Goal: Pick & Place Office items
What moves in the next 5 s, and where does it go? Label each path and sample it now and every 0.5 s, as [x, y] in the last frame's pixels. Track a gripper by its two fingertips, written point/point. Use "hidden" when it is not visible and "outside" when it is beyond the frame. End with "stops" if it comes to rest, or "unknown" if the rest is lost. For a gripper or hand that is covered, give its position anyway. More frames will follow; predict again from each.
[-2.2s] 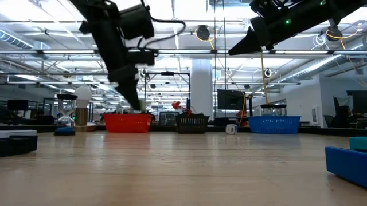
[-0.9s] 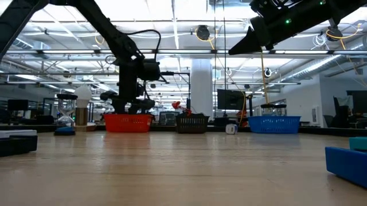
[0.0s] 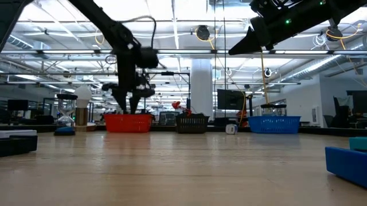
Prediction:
teal stapler: [360, 145] [360, 145] [360, 145] [360, 145] [360, 145] [360, 145] [362, 145] [364, 145] [306, 136] [248, 126] [231, 133]
robot's left gripper: [126, 111]/[134, 113] [164, 84]/[164, 84] [165, 71]/[165, 70] [158, 74]/[158, 74] stops
robot's right gripper: [229, 52]/[229, 52] [229, 53]/[229, 53] [228, 56]/[228, 56] [255, 60]/[255, 60] [304, 74]/[304, 74] [364, 89]/[364, 90] outside outside outside [251, 129]/[249, 125] [236, 134]/[233, 129]

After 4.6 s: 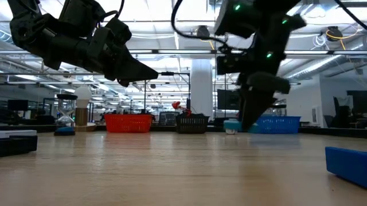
teal stapler: [240, 126] [230, 134] [225, 136] [225, 136] [225, 136] [225, 136] [225, 136] [219, 124] [213, 113] [208, 102] [199, 110]
robot's right gripper: [243, 131]/[241, 127] [235, 134]/[232, 129] [233, 121]/[232, 117] [229, 102]/[229, 102] [233, 114]/[234, 115] [233, 121]/[235, 121] [232, 140]/[233, 136] [232, 137]/[233, 135] [218, 114]/[225, 116] [207, 102]/[213, 103] [190, 115]/[196, 115]

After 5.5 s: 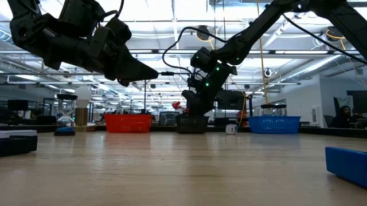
robot's left gripper: [158, 75]/[158, 74] [158, 75]/[158, 74] [158, 75]/[158, 74] [158, 75]/[158, 74] [159, 72]/[158, 71] [163, 77]/[162, 77] [175, 93]/[175, 92] [174, 97]/[174, 97] stops
robot's right gripper: [189, 117]/[195, 117] [188, 117]/[197, 117] [191, 90]/[194, 90] [219, 80]/[220, 80] [235, 59]/[235, 59] [236, 58]/[236, 58] [240, 97]/[242, 98] [219, 113]/[233, 113] [222, 126]/[237, 126] [228, 132]/[239, 132] [230, 131]/[237, 130]

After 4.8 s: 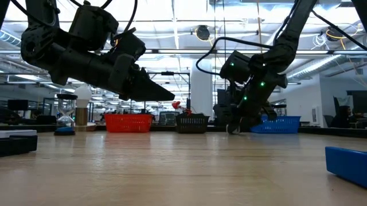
small white and purple stamp: [233, 129] [221, 121] [161, 123] [157, 127] [154, 130] [155, 130] [155, 130] [155, 130] [155, 130] [150, 130] [148, 130]
robot's left gripper: [174, 97]/[174, 97] [161, 78]/[161, 77] [137, 71]/[137, 70] [137, 71]/[137, 70] [138, 74]/[138, 73] [151, 100]/[156, 99] [155, 111]/[176, 111] [145, 119]/[163, 122] [149, 123]/[169, 124] [135, 125]/[152, 131] [138, 119]/[152, 121]
robot's right gripper: [230, 132]/[237, 132] [219, 123]/[225, 122] [159, 126]/[167, 126] [151, 134]/[162, 134] [184, 97]/[193, 95] [227, 77]/[228, 78] [233, 70]/[233, 70] stops

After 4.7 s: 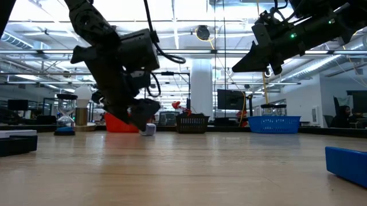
small white and purple stamp: [147, 130] [148, 130] [147, 130] [143, 129] [124, 99] [117, 104] [117, 112] hidden hidden hidden hidden
robot's left gripper: [131, 124]/[144, 130] [140, 122]/[156, 124] [143, 128]/[156, 130] [142, 129]/[149, 131] [121, 94]/[128, 96] [117, 105]/[123, 107] [114, 117]/[120, 119] [113, 118]/[122, 120] [114, 103]/[119, 105] [139, 88]/[139, 88] [144, 66]/[143, 65]
robot's right gripper: [233, 69]/[233, 69] [232, 68]/[232, 68] [232, 69]/[232, 69] [232, 69]/[232, 69] [233, 70]/[233, 70] [233, 70]/[233, 70] [233, 70]/[233, 70] [233, 70]/[233, 70] [233, 71]/[233, 71] [232, 72]/[232, 72] [240, 77]/[240, 77]

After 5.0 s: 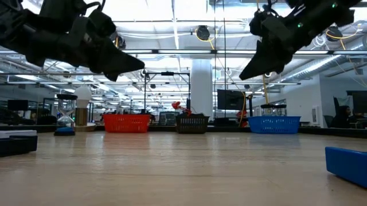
small green and white stamp: hidden hidden hidden hidden hidden hidden hidden [366, 135] [363, 135] [297, 125] [197, 117]
robot's left gripper: [144, 66]/[143, 65] [142, 72]/[142, 71] [143, 71]/[142, 71] [142, 72]/[142, 71] [142, 72]/[142, 71] [142, 72]/[142, 71] [142, 72]/[142, 71] [142, 72]/[142, 71] [142, 72]/[142, 71] [139, 69]/[139, 68] [131, 72]/[131, 71]
robot's right gripper: [240, 77]/[240, 77] [287, 68]/[287, 68] outside outside outside outside outside outside outside [283, 120]/[287, 121] [180, 118]/[184, 118]

